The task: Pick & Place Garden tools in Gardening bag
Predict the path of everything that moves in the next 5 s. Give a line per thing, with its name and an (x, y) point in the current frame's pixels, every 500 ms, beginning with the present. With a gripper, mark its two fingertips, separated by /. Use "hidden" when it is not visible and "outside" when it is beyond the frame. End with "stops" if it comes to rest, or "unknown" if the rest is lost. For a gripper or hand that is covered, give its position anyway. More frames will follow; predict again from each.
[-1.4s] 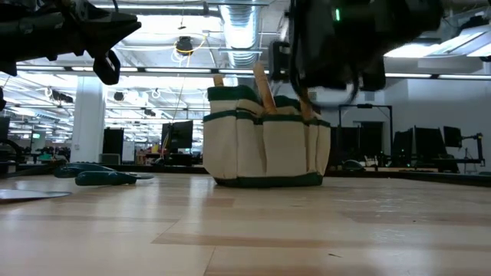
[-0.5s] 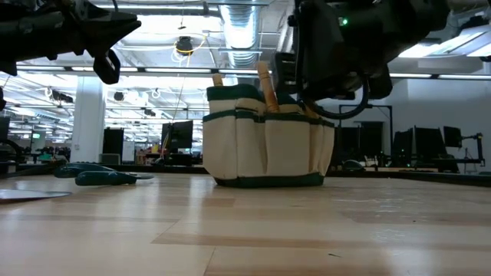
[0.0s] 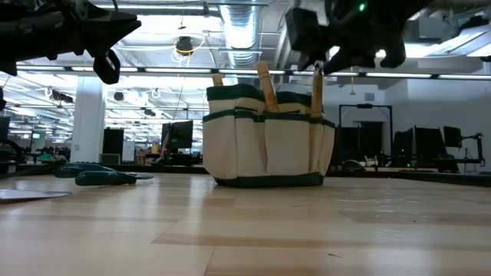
narrow trowel with wooden handle: (318, 74) (316, 76) (314, 79) (316, 82) (320, 84) (320, 84) (320, 84) (318, 84) (319, 86) (319, 97) (319, 100)
robot's right gripper: (298, 67)/(322, 71) (299, 63)/(319, 63) (301, 82)/(315, 81) (303, 58)/(319, 59) outside (338, 30)/(339, 30) (335, 31)/(335, 31) (330, 45)/(330, 45) (329, 14)/(329, 14) (319, 54)/(319, 54) (324, 20)/(324, 20)

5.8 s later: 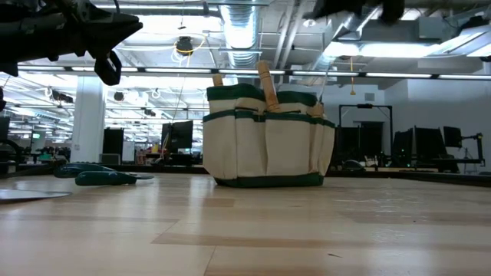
beige and green gardening bag: (267, 138) (267, 138) (267, 138) (267, 138) (244, 134) stops
narrow trowel with wooden handle: (319, 100) (319, 100) (319, 100) (319, 100) (295, 94) (288, 89) stops
robot's left gripper: (139, 22)/(139, 22) (139, 22)/(139, 21) (139, 22)/(139, 21) (139, 21)/(139, 21) (139, 21)/(139, 20) (139, 20)/(139, 19) (139, 20)/(139, 19) (135, 3)/(135, 2) outside stops
robot's right gripper: (312, 19)/(312, 19) (354, 62)/(354, 62) (341, 104)/(341, 104) (321, 130)/(321, 130) (296, 119)/(296, 119) (326, 56)/(326, 56) (326, 14)/(326, 14) outside outside/(234, 5) outside outside

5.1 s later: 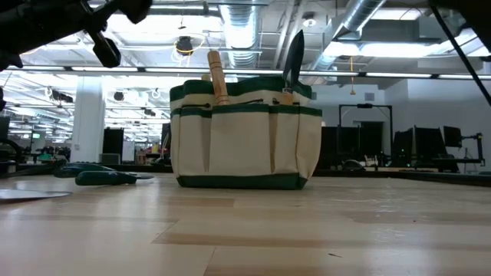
robot's left gripper: outside outside outside outside (133, 2)/(133, 1) outside outside outside outside outside outside

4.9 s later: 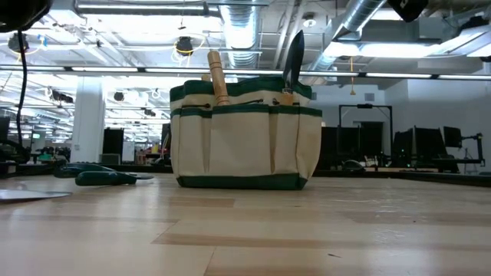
wide trowel with wooden handle: (23, 195) (23, 195) (23, 195) (78, 129) (133, 63) (183, 12) (191, 16) (172, 14) (164, 16) (143, 49) (150, 45)
robot's left gripper: outside outside outside outside (64, 121)/(65, 120) (191, 4)/(191, 4) (208, 28)/(208, 27) (173, 5)/(173, 5) outside (146, 53)/(146, 52) outside
robot's right gripper: outside outside outside outside outside/(380, 0) outside/(380, 1) outside/(382, 5) outside/(382, 5) outside/(375, 3) outside/(370, 4) outside

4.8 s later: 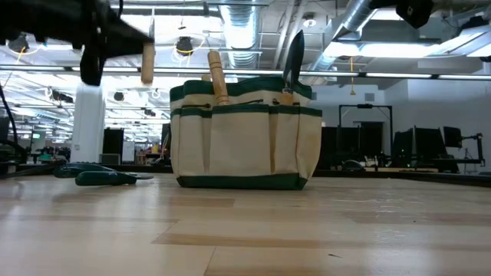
wide trowel with wooden handle: (150, 45) hidden hidden hidden hidden (175, 6) (179, 6) (184, 6) (182, 7) (188, 8) (193, 11)
robot's left gripper: (153, 42)/(153, 42) outside outside outside outside outside outside outside outside outside outside
robot's right gripper: outside/(368, 5) outside outside outside outside outside outside outside outside outside outside

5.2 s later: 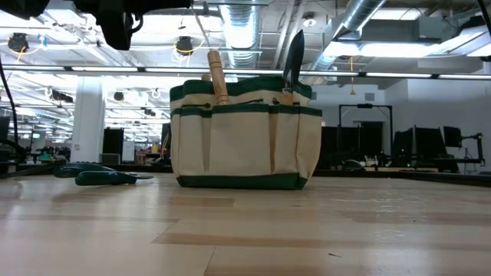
wide trowel with wooden handle: (195, 13) (206, 6) hidden hidden (262, 23) (263, 48) (258, 60) (258, 65) (256, 79) (255, 81) (253, 98)
robot's right gripper: outside outside outside outside outside (265, 9)/(260, 11) (256, 20)/(250, 22) (259, 25)/(253, 27) (253, 42)/(247, 45) (253, 42)/(247, 45) (249, 66)/(243, 69)

